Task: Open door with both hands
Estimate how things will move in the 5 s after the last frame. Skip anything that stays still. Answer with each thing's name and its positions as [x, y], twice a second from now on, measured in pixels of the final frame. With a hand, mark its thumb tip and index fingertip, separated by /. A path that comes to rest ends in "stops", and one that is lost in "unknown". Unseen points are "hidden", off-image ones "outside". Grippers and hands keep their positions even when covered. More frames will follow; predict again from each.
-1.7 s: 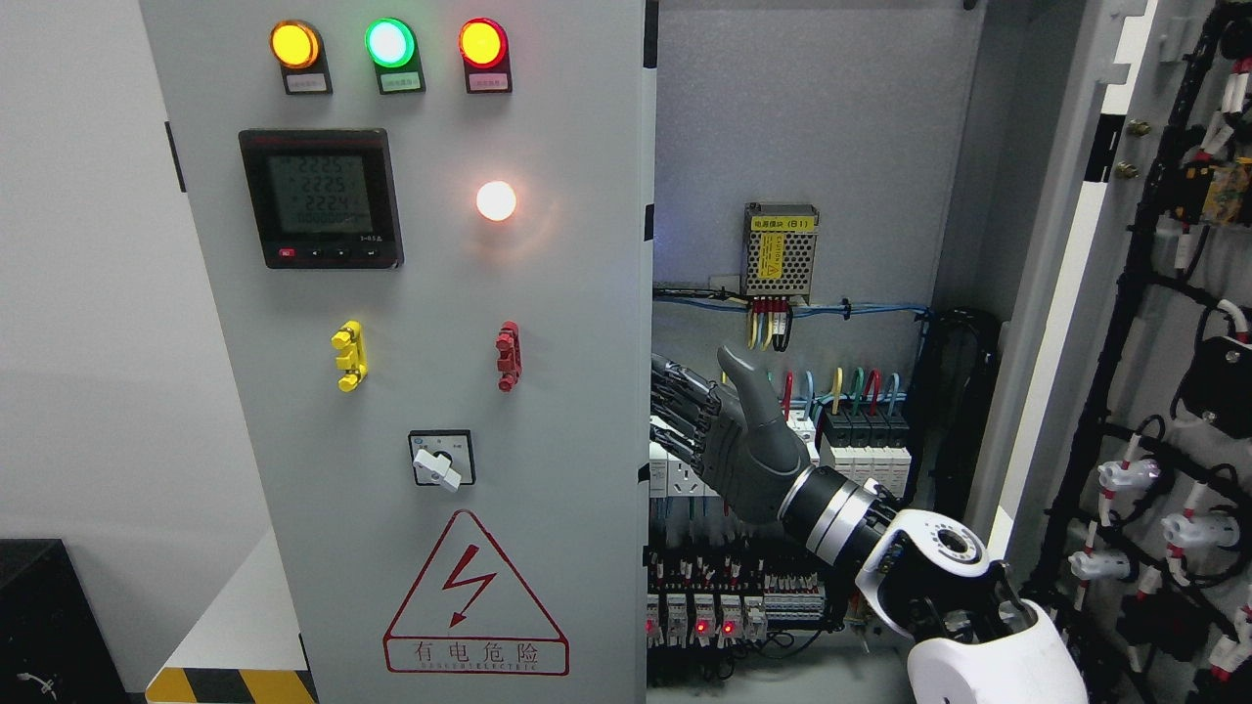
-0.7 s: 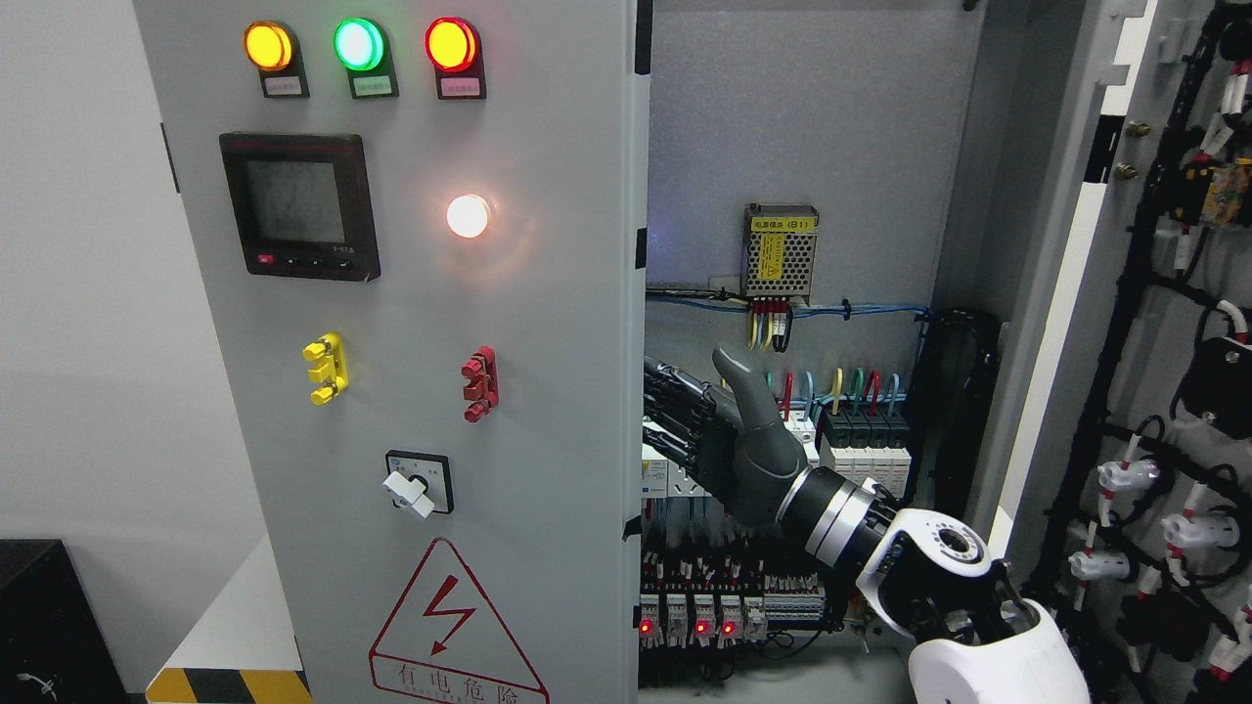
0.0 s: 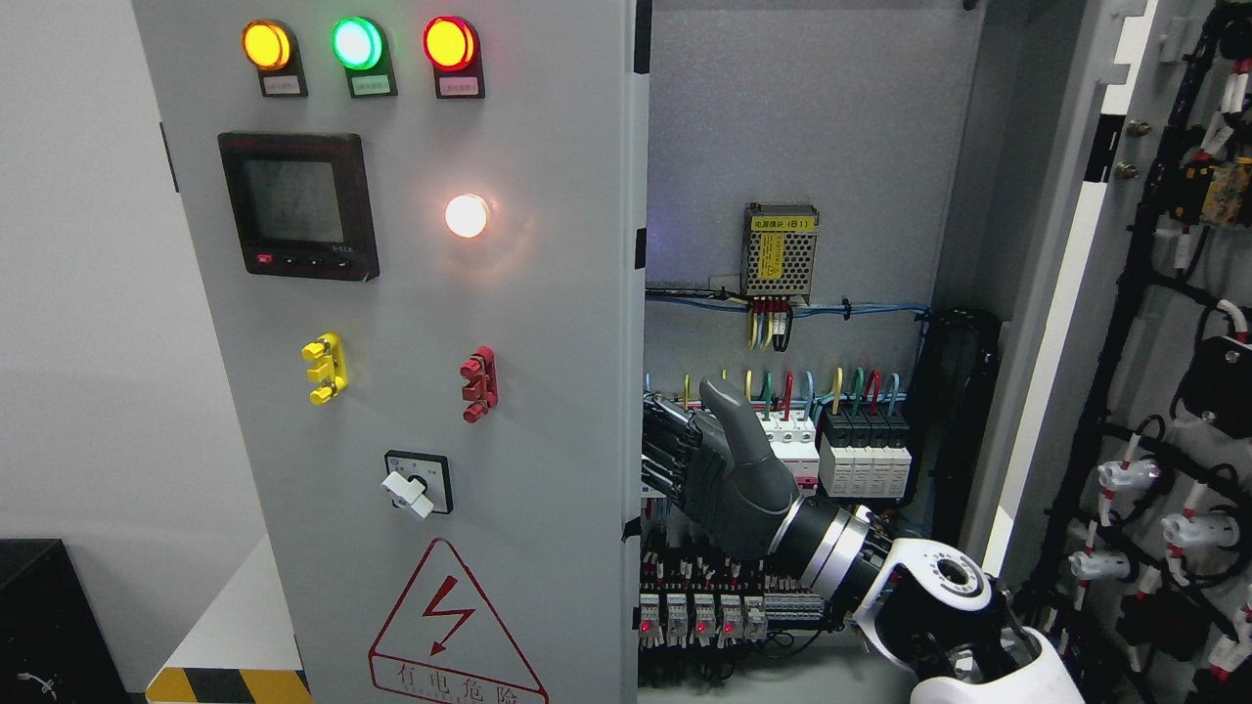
grey cabinet door with meter and lamps: [426, 332] [425, 332] [420, 332] [412, 332] [404, 332] [385, 332] [354, 332] [327, 332] [286, 332] [245, 332] [162, 345]
right robot hand: [706, 383]/[618, 389] [696, 401]/[610, 410] [679, 420]/[594, 436] [649, 453]/[572, 471] [626, 481]/[551, 499] [612, 502]/[525, 521] [585, 538]/[484, 555] [545, 579]/[438, 592] [497, 622]/[387, 639] [449, 664]/[335, 686] [392, 675]/[254, 701]

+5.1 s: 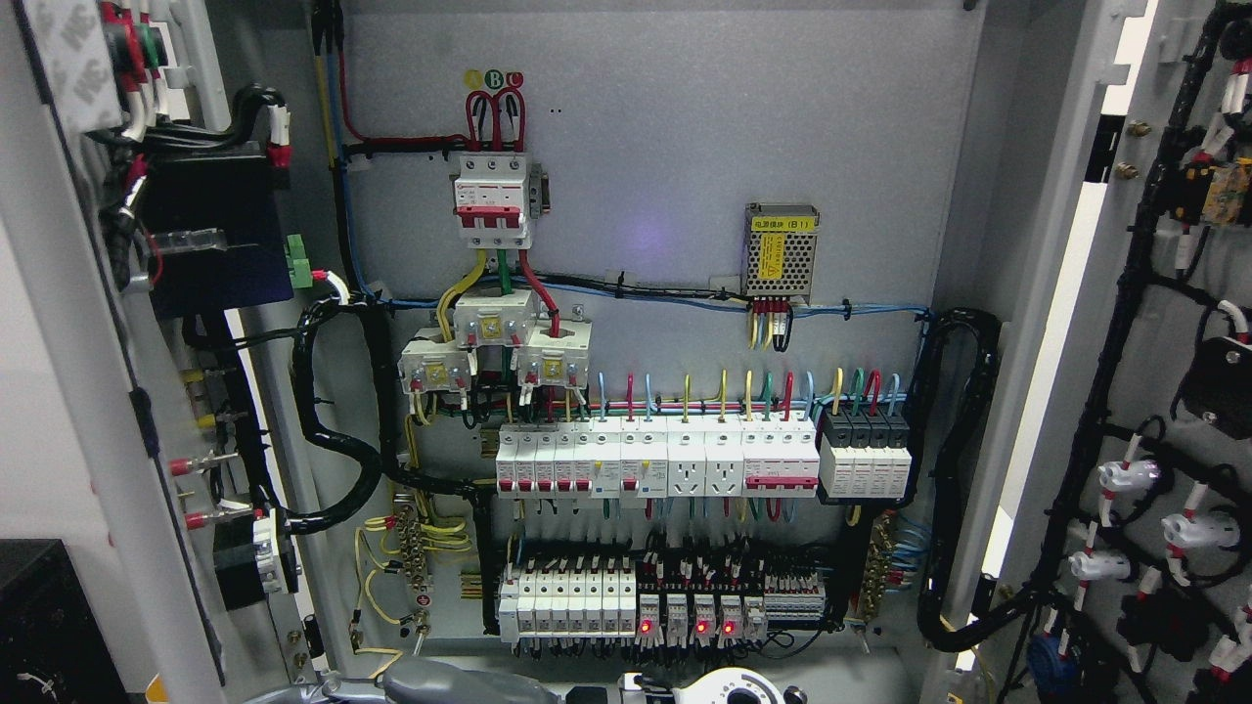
grey cabinet door with meter and lamps: [151, 348] [132, 365] [119, 378] stops
right robot hand: [385, 675]/[247, 702] [338, 682]/[215, 702] [313, 695]/[196, 702] [314, 702]/[193, 702] [313, 702]/[192, 702] [356, 670]/[227, 692] [453, 608]/[323, 616] [530, 591]/[409, 578] [585, 617]/[481, 591] [639, 648]/[554, 616] [694, 679]/[627, 641]

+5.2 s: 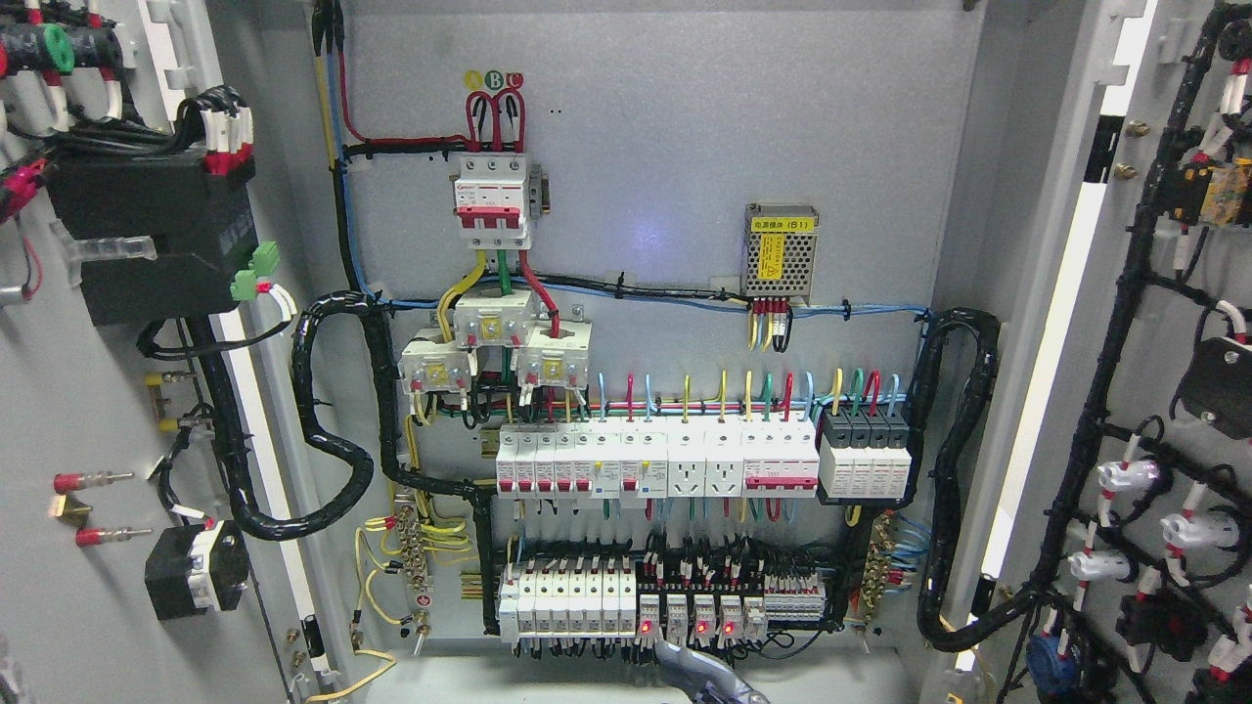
right robot hand: [716, 692]/[657, 651] [779, 700]/[724, 672] [839, 702]/[788, 682] [894, 702]/[847, 674] [948, 702]/[905, 667] [1017, 675]/[976, 642] [1062, 659]/[1025, 628] [1080, 651]/[1039, 622] [1097, 643]/[1052, 616] stops

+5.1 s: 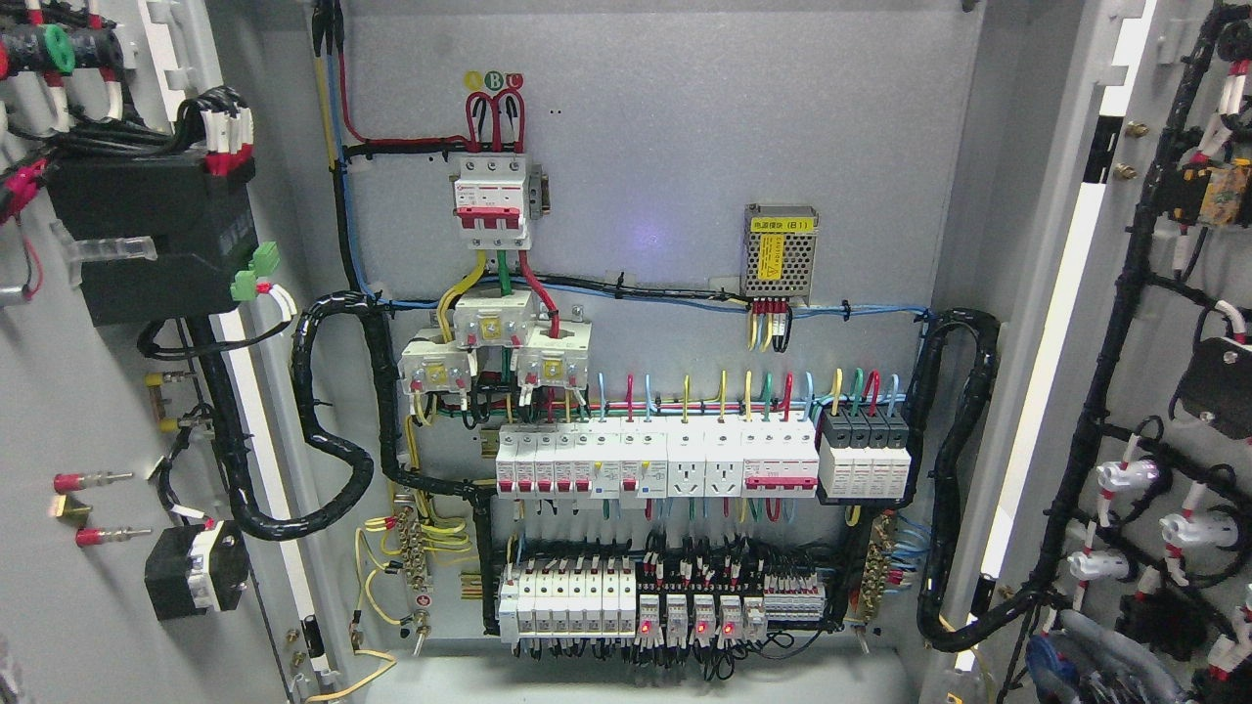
left robot hand: outside outside outside [427, 675]/[424, 623] [350, 651]/[343, 597] [272, 627]/[261, 571] [211, 604]/[191, 550] [181, 592]/[133, 546] [126, 609]/[94, 550] [82, 612]/[43, 577] outside
right robot hand: [1101, 645]/[1058, 618] [1116, 641]/[1070, 614] [1130, 636]/[1081, 610] [1150, 633]/[1099, 608] [1177, 630]/[1128, 607] [1205, 628]/[1156, 606] [1228, 630]/[1184, 610] outside outside outside outside

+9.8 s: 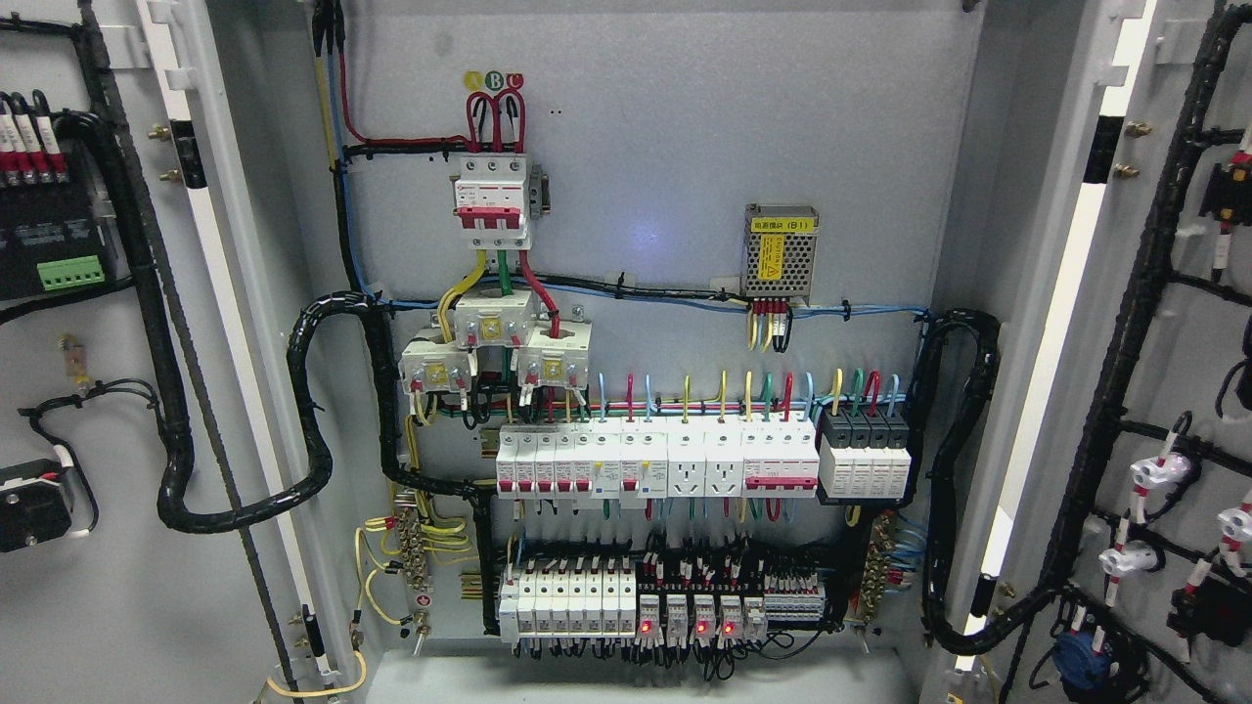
left robot hand: outside outside [41, 673]/[31, 610] [57, 694]/[33, 667] outside outside outside outside outside outside outside

